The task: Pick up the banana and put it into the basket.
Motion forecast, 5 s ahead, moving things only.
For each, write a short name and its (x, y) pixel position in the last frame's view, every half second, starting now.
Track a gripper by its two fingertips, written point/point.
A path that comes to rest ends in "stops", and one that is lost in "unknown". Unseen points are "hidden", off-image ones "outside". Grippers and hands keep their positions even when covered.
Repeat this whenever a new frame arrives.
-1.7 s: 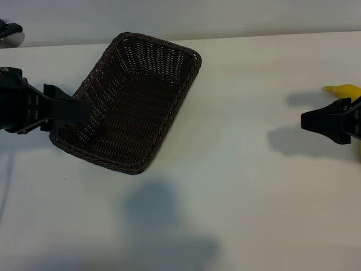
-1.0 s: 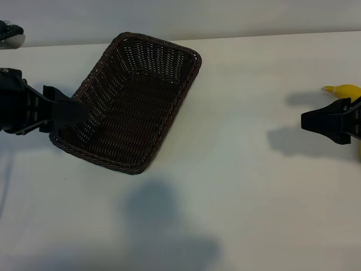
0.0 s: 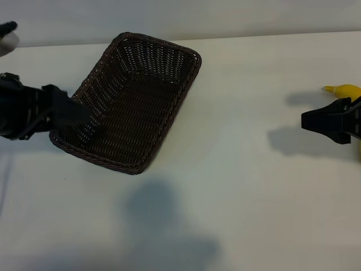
dark brown wicker basket: (127, 103) (127, 103) (127, 103) (127, 103) (127, 103) (130, 103) (136, 102) (136, 102) (142, 98) (154, 88) (161, 95)
robot's left gripper: (61, 119)/(85, 114) (39, 137)/(60, 112) (45, 153)/(62, 124) (56, 166)/(74, 139) (83, 168)/(101, 144) (90, 170)/(105, 147) (96, 161)/(101, 155) (96, 159)/(100, 153) (97, 150)/(102, 144) (93, 138)/(99, 132) (86, 110)/(93, 107)

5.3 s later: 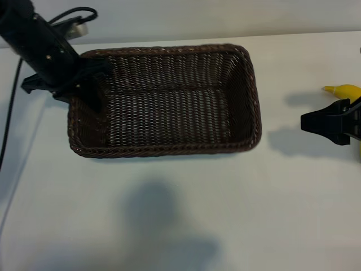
dark brown wicker basket: (165, 101) (192, 126) (200, 122) (202, 124) (205, 126) stops
robot's left gripper: (91, 108)/(98, 107) (123, 123)/(130, 122) (132, 124)/(139, 123) (139, 128)/(145, 128) (126, 129)/(149, 127) (118, 112)/(143, 110) (60, 74)/(88, 82) (5, 69)/(37, 76) outside/(1, 72) outside/(1, 103) outside

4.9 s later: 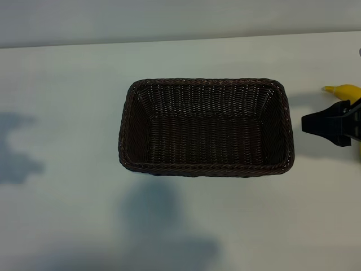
robot's right gripper: (307, 125)/(330, 122) (307, 125)/(330, 122) (307, 126)/(330, 123) (307, 126)/(330, 123) (307, 126)/(330, 123) (306, 129)/(329, 126) (311, 100)/(335, 98) (332, 92)/(360, 89) (334, 99)/outside (360, 112)/outside outside

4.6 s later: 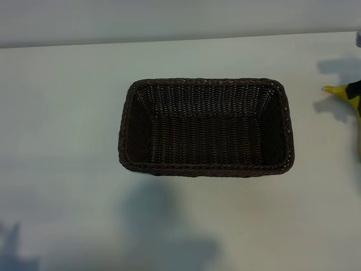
yellow banana: (356, 114) (356, 114) (356, 114) (353, 109) (359, 66) (336, 64) (254, 83) (209, 98) (200, 99) (201, 120) (203, 123)
robot's right gripper: outside outside (358, 129)/outside (360, 130)/outside outside (344, 79)/outside (252, 96)/(270, 88) (222, 105)/(231, 86) (209, 107)/(217, 89) (208, 127)/(215, 110) (209, 132)/(220, 109)

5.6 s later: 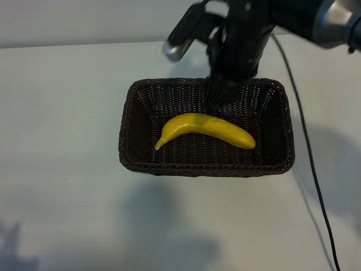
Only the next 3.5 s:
robot's right gripper: (218, 102)/(232, 78) (293, 66)/(317, 53) outside outside outside outside outside outside

